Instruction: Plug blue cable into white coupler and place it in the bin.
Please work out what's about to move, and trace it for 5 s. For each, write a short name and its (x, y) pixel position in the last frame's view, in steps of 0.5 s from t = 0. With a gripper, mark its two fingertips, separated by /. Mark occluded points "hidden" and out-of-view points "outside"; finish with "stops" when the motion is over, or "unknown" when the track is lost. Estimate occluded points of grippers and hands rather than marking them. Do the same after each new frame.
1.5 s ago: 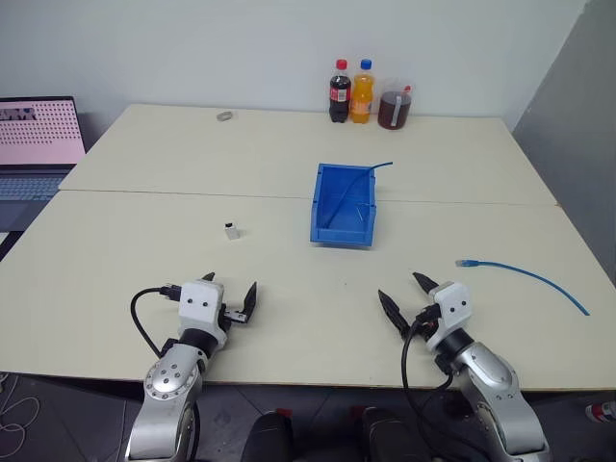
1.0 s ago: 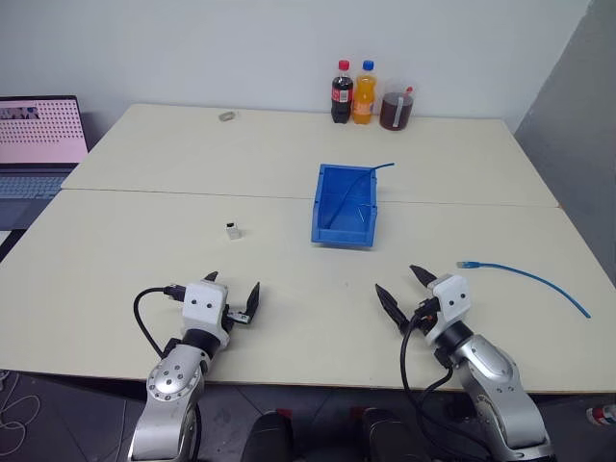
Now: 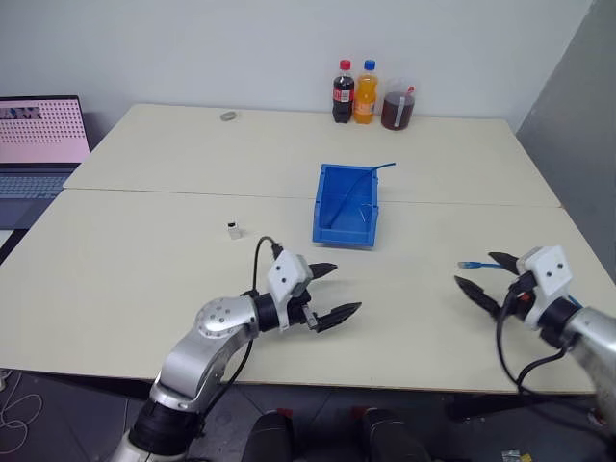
blue ethernet cable: (528, 274) (508, 279) (488, 283) (437, 281) (413, 280) (388, 279) (369, 278) (373, 282) (396, 291) (421, 261) (428, 249)
left gripper: (338, 267)/(362, 303) (325, 289)/(345, 329) (312, 311)/(327, 354) (280, 315)/(295, 356) (284, 297)/(298, 335) (288, 278)/(302, 314) (295, 269)/(307, 297) (304, 286)/(309, 297) (327, 298)/(329, 306) (339, 284)/(341, 290) (344, 281)/(345, 286)
right gripper: (454, 276)/(488, 253) (445, 277)/(467, 261) (436, 278)/(446, 268) (393, 279)/(395, 274) (374, 296)/(379, 280) (356, 313)/(364, 286) (345, 324)/(356, 289) (354, 324)/(367, 288) (349, 328)/(364, 295) (346, 292)/(361, 270) (344, 280)/(352, 265)

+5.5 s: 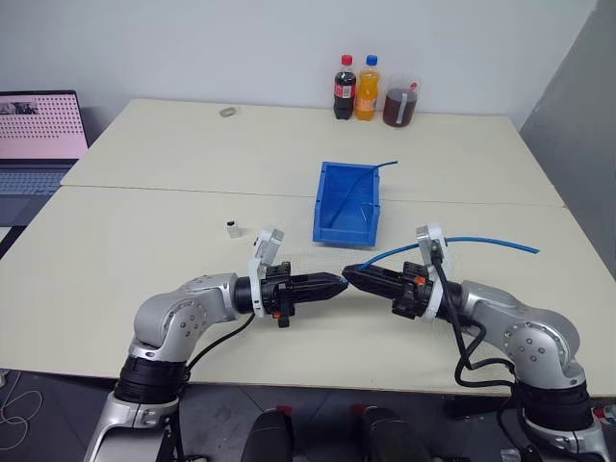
blue ethernet cable: (433, 242) (429, 246) (425, 248) (423, 247) (423, 246) (423, 246) (419, 246) (412, 245) (405, 244) (392, 247) (383, 249)
white coupler: (234, 229) (234, 229) (234, 229) (237, 227) (238, 227) hidden hidden hidden (321, 301) stops
left gripper: (346, 280)/(347, 285) (293, 263)/(312, 274) (238, 245)/(275, 259) (221, 232)/(260, 237) (223, 227)/(259, 230) (230, 227)/(247, 228) (254, 244)/(263, 249) (289, 271)/(297, 283) (325, 298)/(330, 317) stops
right gripper: (342, 274)/(345, 268) (340, 280)/(342, 273) (339, 283)/(341, 276) (338, 281)/(340, 275) (338, 280)/(340, 274) (338, 280)/(340, 273) (334, 282)/(336, 274) (328, 284)/(330, 276) (322, 287)/(324, 277) (319, 293)/(320, 283) (316, 298)/(317, 288)

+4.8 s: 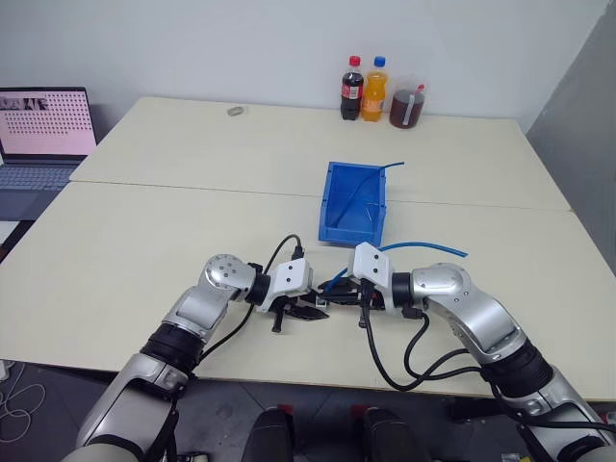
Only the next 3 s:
blue ethernet cable: (386, 248) (376, 250) (365, 249) (375, 247) (414, 188) (387, 151) (394, 170)
white coupler: (321, 301) (319, 302) (318, 304) (320, 305) (331, 244) (349, 209) (345, 209)
left gripper: (324, 297)/(329, 316) (323, 298)/(329, 316) (321, 299)/(326, 318) (318, 291)/(323, 317) (289, 237)/(309, 271) (275, 220)/(301, 250) (266, 217)/(292, 245)
right gripper: (317, 295)/(318, 286) (315, 301)/(315, 291) (312, 304)/(312, 293) (317, 298)/(318, 287) (335, 232)/(337, 224) (350, 189)/(362, 175) (402, 226)/(411, 193)

